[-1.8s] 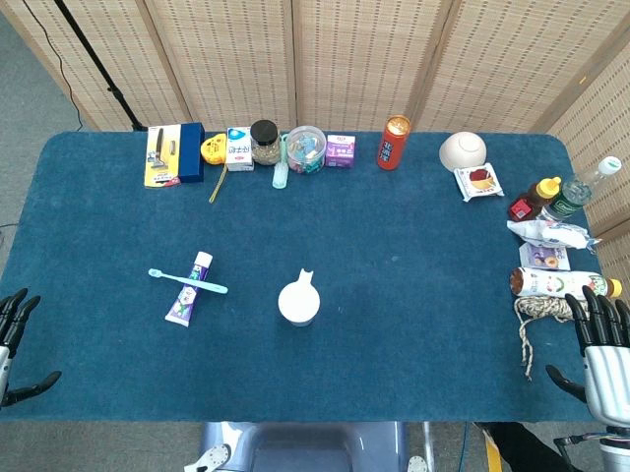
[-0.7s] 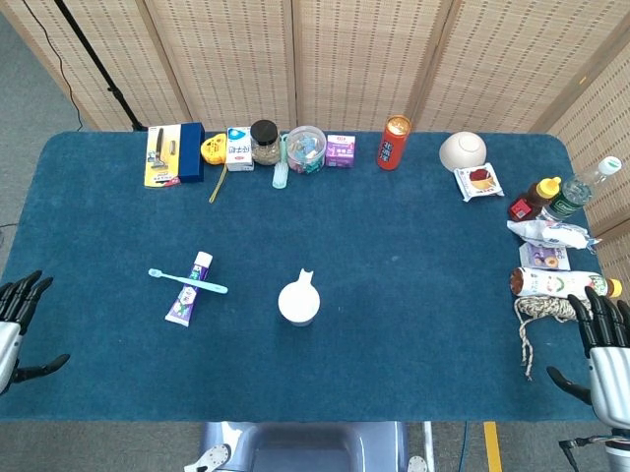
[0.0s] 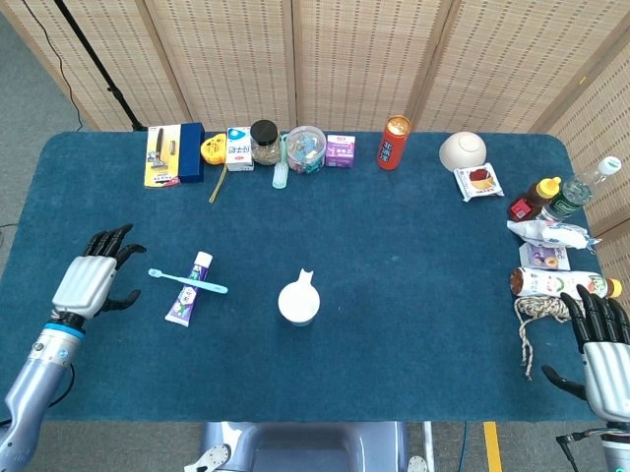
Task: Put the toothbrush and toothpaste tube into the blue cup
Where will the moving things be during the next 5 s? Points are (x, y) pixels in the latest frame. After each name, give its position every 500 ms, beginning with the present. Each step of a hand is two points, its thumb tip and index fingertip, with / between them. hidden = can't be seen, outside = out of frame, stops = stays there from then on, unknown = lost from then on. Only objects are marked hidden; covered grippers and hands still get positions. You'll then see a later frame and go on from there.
light blue toothbrush: (188, 281) (188, 281) (188, 281) (188, 281) (188, 281) (189, 281) (191, 280) (189, 276) (202, 272) (229, 281) (265, 293)
left robot hand: (140, 291)/(146, 250) (161, 288)/(166, 259) (171, 288)/(176, 264) (181, 287)/(185, 268) (188, 286)/(193, 271) (192, 285)/(195, 274) (194, 284)/(197, 275) (191, 281)/(194, 272) (200, 277)/(204, 267) (225, 287)/(231, 276) (263, 299)/(269, 289)

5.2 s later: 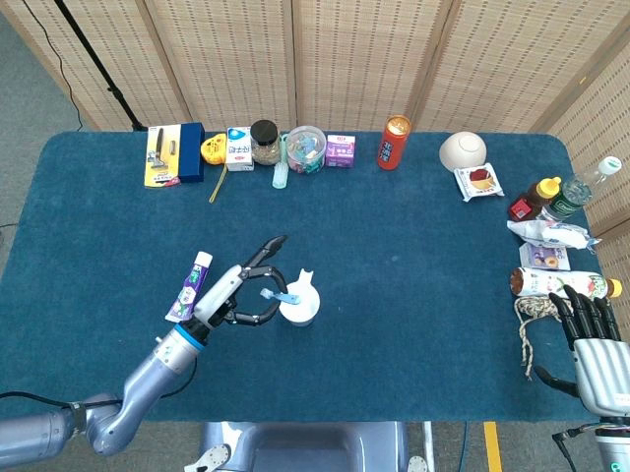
light blue toothbrush: (281, 296) (301, 296) (318, 299) (309, 307) stops
purple toothpaste tube: (189, 290) (189, 290) (189, 290) (189, 290) (189, 290) (189, 290) (189, 290) (189, 290) (189, 290) (192, 290) (207, 287)
left robot hand: (279, 302)/(285, 292) (299, 301)/(305, 291) (316, 303)/(321, 293) (314, 303)/(317, 245) (237, 289)/(249, 237) (175, 282)/(197, 239) (169, 286)/(195, 257) (186, 289)/(211, 266) (188, 288)/(211, 266) (192, 291)/(218, 269) (206, 292)/(235, 271)
right robot hand: (534, 367)/(550, 293) (534, 365)/(551, 292) (538, 365)/(555, 291) (538, 365)/(555, 291) (534, 367)/(550, 293) (529, 368)/(541, 295) stops

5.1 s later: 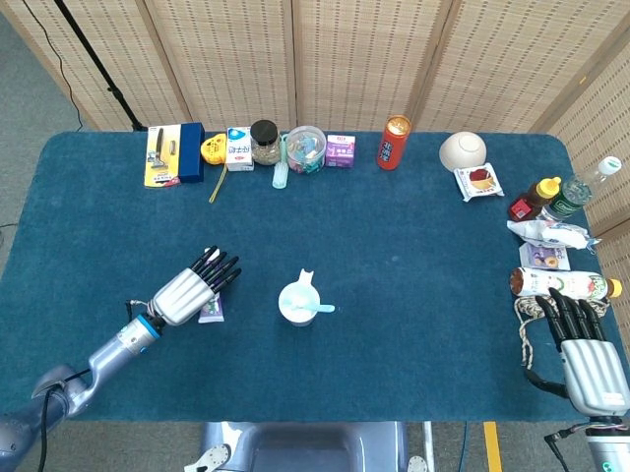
purple toothpaste tube: (212, 286) (222, 289) (216, 291) (212, 276) (222, 268) (257, 278) (292, 291) (303, 296) stops
left robot hand: (210, 292)/(240, 270) (219, 298)/(243, 283) (216, 300)/(232, 291) (215, 287)/(228, 272) (221, 283)/(232, 259) (251, 293)/(263, 269) (289, 302)/(300, 283) (302, 304)/(311, 287) (299, 303)/(309, 273) (269, 296)/(273, 245) (170, 299)/(164, 239)

